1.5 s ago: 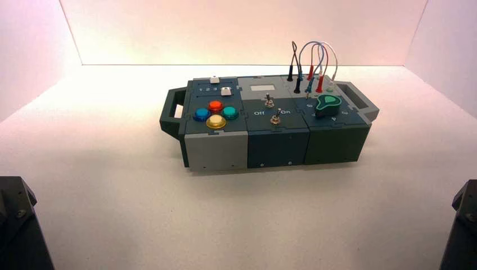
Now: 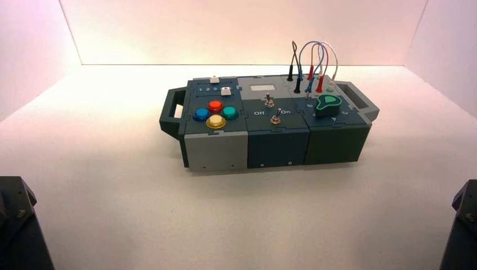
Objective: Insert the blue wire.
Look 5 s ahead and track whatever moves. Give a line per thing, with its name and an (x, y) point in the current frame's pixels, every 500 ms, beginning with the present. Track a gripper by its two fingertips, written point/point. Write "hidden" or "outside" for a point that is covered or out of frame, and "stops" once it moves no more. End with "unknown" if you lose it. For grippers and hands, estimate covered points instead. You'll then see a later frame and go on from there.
robot's left gripper: outside outside outside (144, 1)/(144, 1) stops
robot's right gripper: outside (385, 8)/(422, 13) (342, 37)/(378, 39) (326, 57)/(361, 60) (311, 63)/(344, 66) (305, 70)/(337, 73) (302, 77)/(333, 79) (303, 77)/(328, 79) (315, 78)/(316, 78) (319, 62)/(319, 62) (317, 68)/(317, 68)

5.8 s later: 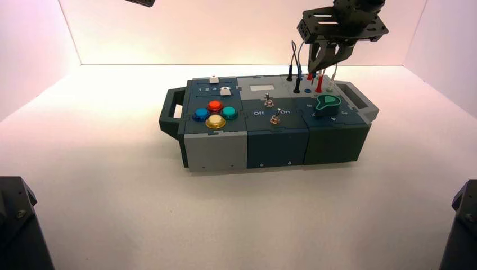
robot's right gripper: (317, 64)/(317, 64) (315, 67)/(315, 67) (315, 69)/(315, 69) (314, 71)/(314, 71) (314, 71)/(314, 71) (313, 72)/(313, 72) (311, 79)/(311, 79) (311, 81)/(311, 81) (307, 86)/(324, 85) (310, 74)/(331, 72) (316, 62)/(337, 61)

